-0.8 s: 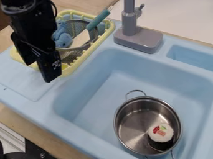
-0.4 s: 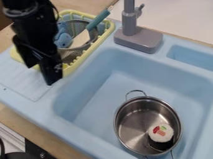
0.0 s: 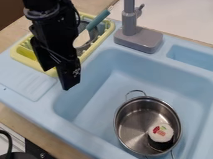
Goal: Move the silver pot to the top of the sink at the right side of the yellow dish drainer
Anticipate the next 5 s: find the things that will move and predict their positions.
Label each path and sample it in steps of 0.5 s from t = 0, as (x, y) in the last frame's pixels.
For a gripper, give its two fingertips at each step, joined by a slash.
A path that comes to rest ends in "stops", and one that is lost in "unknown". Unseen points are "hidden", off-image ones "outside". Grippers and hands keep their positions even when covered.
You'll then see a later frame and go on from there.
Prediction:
silver pot: (148, 127) (148, 127) (148, 127) (148, 127) (148, 127) (134, 116) (108, 93) (65, 67) (38, 60) (23, 59) (24, 62)
toy sushi roll: (161, 137) (161, 137) (161, 137) (161, 137) (161, 137) (144, 129) (119, 106) (77, 78) (51, 66) (36, 61) (39, 60)
black robot gripper: (46, 71)/(66, 90) (67, 84)/(89, 103) (89, 98)/(113, 117) (106, 113)/(131, 134) (109, 125)/(122, 140) (100, 106)/(106, 111) (74, 86)/(78, 88) (30, 67)/(34, 69) (10, 60)/(12, 62) (0, 58)/(0, 60) (0, 61)/(0, 66)

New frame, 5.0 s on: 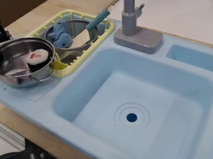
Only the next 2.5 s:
black robot gripper: (0, 61)/(0, 66) (0, 56)/(7, 67) (0, 42)/(1, 56) (26, 41)/(38, 56) (52, 40)/(75, 56) (73, 39)/(104, 56)

